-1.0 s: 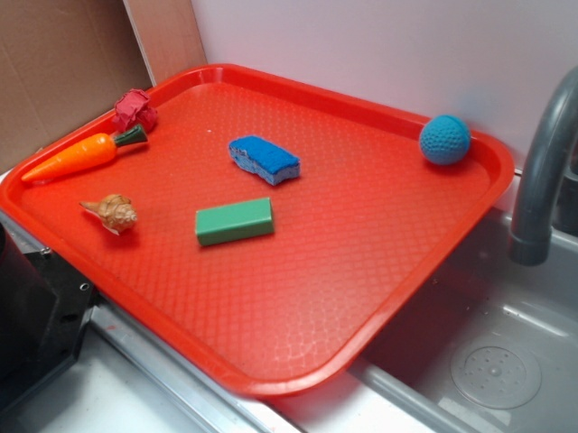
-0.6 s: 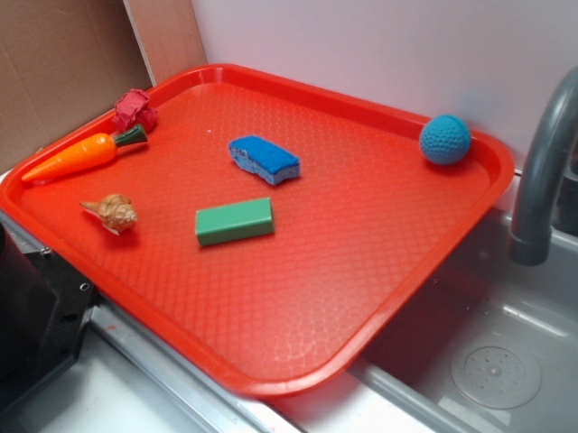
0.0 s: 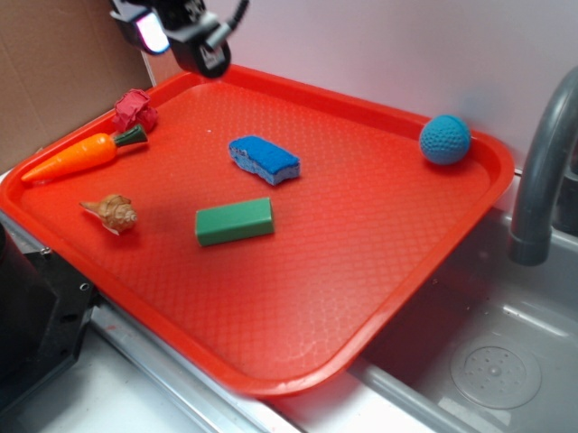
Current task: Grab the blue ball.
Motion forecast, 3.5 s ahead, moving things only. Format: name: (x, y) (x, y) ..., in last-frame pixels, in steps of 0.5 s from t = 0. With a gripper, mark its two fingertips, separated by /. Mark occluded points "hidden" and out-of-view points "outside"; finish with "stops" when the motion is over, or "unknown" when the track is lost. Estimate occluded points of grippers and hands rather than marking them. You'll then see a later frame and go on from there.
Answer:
blue crocheted ball: (444, 140) (444, 140) (444, 140) (445, 139) (446, 139) (460, 144) hidden hidden
robot's right gripper: (158, 45)/(204, 58) (171, 55)/(219, 71) (284, 72)/(328, 101) (357, 101)/(400, 134) (394, 119)/(430, 155) (427, 134)/(453, 162) (385, 114)/(402, 129) (191, 75)/(212, 80)

